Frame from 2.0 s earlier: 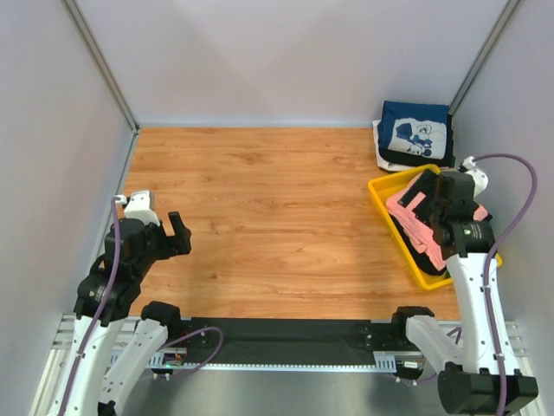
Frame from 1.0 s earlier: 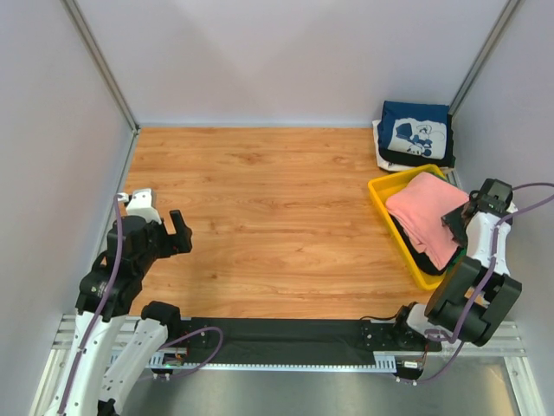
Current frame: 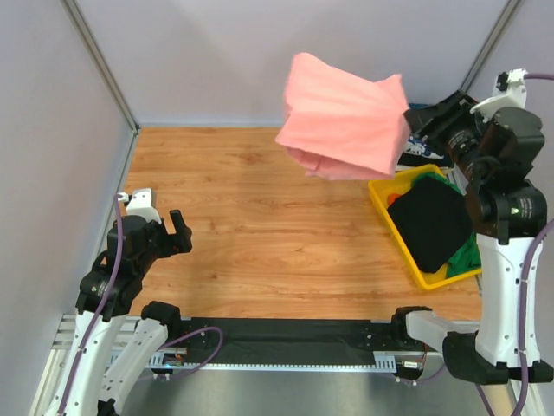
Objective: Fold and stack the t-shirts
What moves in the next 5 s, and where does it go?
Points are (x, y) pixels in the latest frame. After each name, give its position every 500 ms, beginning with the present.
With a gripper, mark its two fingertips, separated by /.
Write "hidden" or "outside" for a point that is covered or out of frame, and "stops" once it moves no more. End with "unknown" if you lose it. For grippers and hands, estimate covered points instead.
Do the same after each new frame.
pink t-shirt: (345, 120) (310, 184) (276, 248) (274, 253) (274, 253) (273, 253) (275, 248) (290, 233) (298, 236) stops
robot's left gripper: (158, 233)/(190, 229) (157, 233)/(189, 229) (144, 236)/(177, 228) (133, 241)/(166, 229) (126, 244)/(159, 231) (126, 245)/(158, 231) (126, 245)/(158, 231) (125, 245)/(157, 231) (127, 244)/(159, 231) stops
robot's right gripper: (405, 111)/(419, 120) (333, 205)/(363, 213) (234, 259)/(256, 252) (215, 270)/(232, 262) (219, 281)/(233, 274) (227, 275)/(233, 272) (238, 259)/(238, 259) (341, 232)/(353, 235) (305, 230)/(330, 232) (277, 213)/(296, 210) (296, 214)/(296, 214)

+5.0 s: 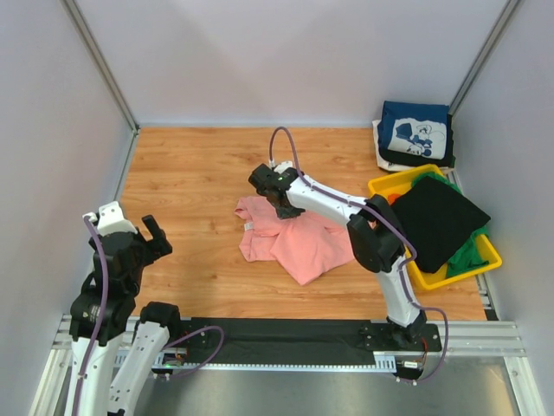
pink t-shirt: (299, 236) (305, 229) (313, 236) (313, 236) (313, 236) (303, 225) (269, 203) (280, 236) (258, 205) (260, 217) (260, 216)
robot's left gripper: (130, 243)/(162, 230) (179, 227)/(206, 225) (232, 244)/(253, 245) (247, 248)/(262, 248) (259, 244)/(261, 244) (248, 189)/(248, 189) (82, 152)/(82, 152) (116, 90)/(116, 90) (161, 117)/(192, 119) (170, 186)/(197, 177) (190, 214)/(212, 201)
robot's right gripper: (297, 214)/(297, 214) (388, 212)/(388, 212) (381, 242)/(381, 242) (379, 240)/(379, 240) (381, 240)/(381, 240) (381, 199)/(381, 199) (513, 191)/(513, 191) (455, 103)/(455, 103) (361, 138)/(391, 148) (330, 179)/(358, 187) (317, 193)/(342, 200)

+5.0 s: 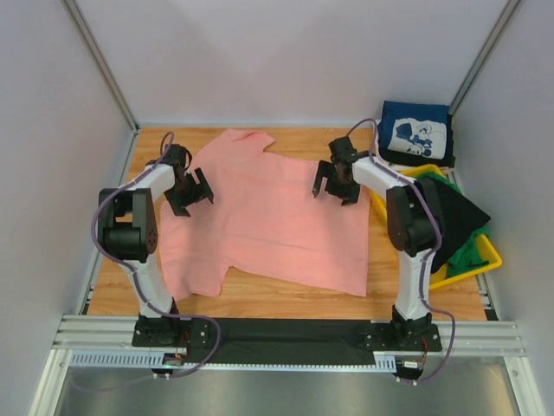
pink t-shirt: (260, 217) (258, 197) (258, 197) (258, 197) (258, 197) (260, 196) (262, 191) (263, 181) stops
robot's left gripper: (190, 214)/(212, 202) (192, 186)/(211, 172) (148, 219)/(168, 198) (170, 275)/(184, 255) (183, 260)/(185, 258) (174, 245)/(174, 245) (165, 214)/(165, 214) (177, 157)/(179, 156) (179, 195)/(191, 185) (172, 216)/(190, 197) (174, 211)/(188, 194)
robot's right gripper: (317, 196)/(342, 203) (316, 160)/(340, 167) (328, 157)/(356, 165) (348, 241)/(375, 254) (352, 243)/(373, 256) (366, 251)/(366, 251) (373, 239)/(373, 239) (365, 202)/(365, 202) (359, 185)/(379, 197) (352, 222)/(369, 231) (357, 219)/(359, 220)

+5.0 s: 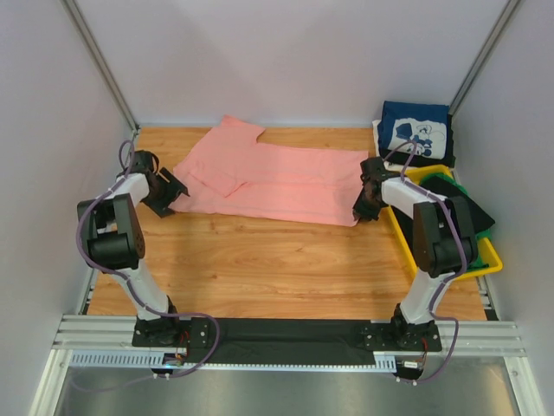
pink t-shirt: (266, 178) (264, 171) (258, 160) (264, 217) (263, 221) stops
robot's left gripper: (174, 212)/(188, 195) (179, 185)/(179, 185) (158, 166)/(158, 166) (171, 249)/(172, 248) (155, 254)/(170, 228) (152, 166)/(172, 149) (185, 159)/(205, 149) (206, 154)/(221, 147) (214, 153)/(214, 153) (188, 163)/(188, 163) (187, 163)/(187, 163)
robot's right gripper: (357, 219)/(359, 220) (355, 206)/(355, 206) (364, 176)/(364, 176) (368, 250)/(368, 250) (361, 241)/(384, 257) (356, 199)/(379, 213) (349, 200)/(374, 210) (346, 205)/(370, 214) (344, 181)/(366, 189) (348, 177)/(367, 182) (346, 178)/(363, 183)

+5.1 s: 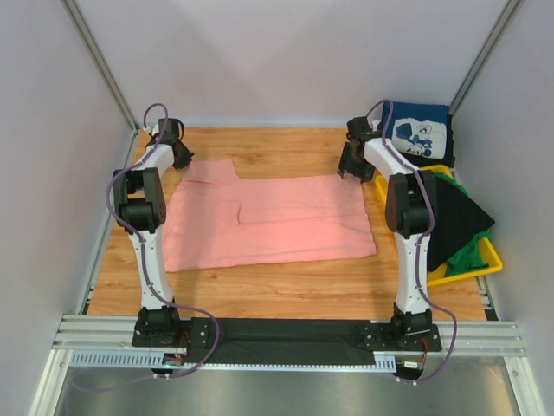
pink t-shirt: (259, 219) (259, 219) (259, 219) (260, 225) (260, 232) (261, 234) (260, 234) (245, 234) (222, 246) stops
robot's left gripper: (187, 163)/(187, 163) (187, 163)/(187, 163) (195, 160)/(195, 160) (188, 160)/(188, 160) (175, 198)/(175, 198) (158, 232)/(176, 221) (188, 247)/(200, 237) (208, 171)/(219, 164) (192, 113)/(217, 103) (169, 216)/(198, 210) (173, 235)/(200, 229)
robot's right gripper: (345, 177)/(362, 182) (348, 173)/(354, 175) (351, 175)/(351, 175) (356, 180)/(356, 180) (364, 199)/(364, 199) (351, 196)/(374, 203) (326, 214)/(343, 216) (274, 277)/(294, 276) (258, 225)/(282, 223) (238, 181)/(257, 180) (231, 188)/(244, 189)

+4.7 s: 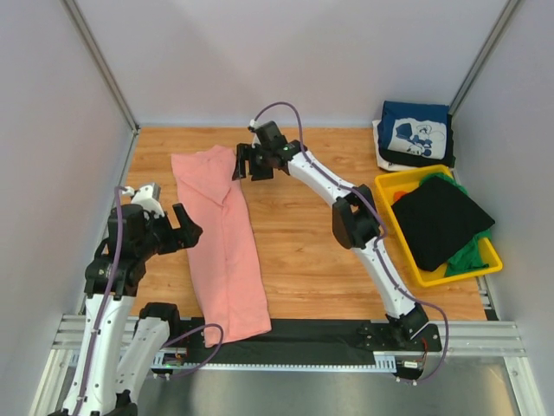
pink t-shirt: (222, 246) (222, 246) (245, 221) (250, 215) (254, 211) (256, 208) (256, 208) (256, 208) (262, 204) (264, 190) (264, 184)
robot's left gripper: (173, 234)/(201, 229) (173, 235)/(200, 229) (178, 234)/(204, 229) (179, 235)/(205, 229) (199, 260)/(225, 254) (206, 288)/(228, 281) (210, 290)/(227, 284) (223, 287)/(223, 287) (230, 280)/(230, 280) (233, 223)/(233, 223) (234, 197)/(234, 197)
robot's right gripper: (234, 179)/(252, 179) (235, 191)/(236, 191) (269, 173)/(269, 173) (275, 155)/(289, 161) (293, 185)/(311, 190) (282, 283)/(297, 284) (275, 287)/(285, 288) (280, 291)/(280, 291) (301, 289)/(301, 289) (302, 219)/(302, 219) (299, 195)/(299, 195)

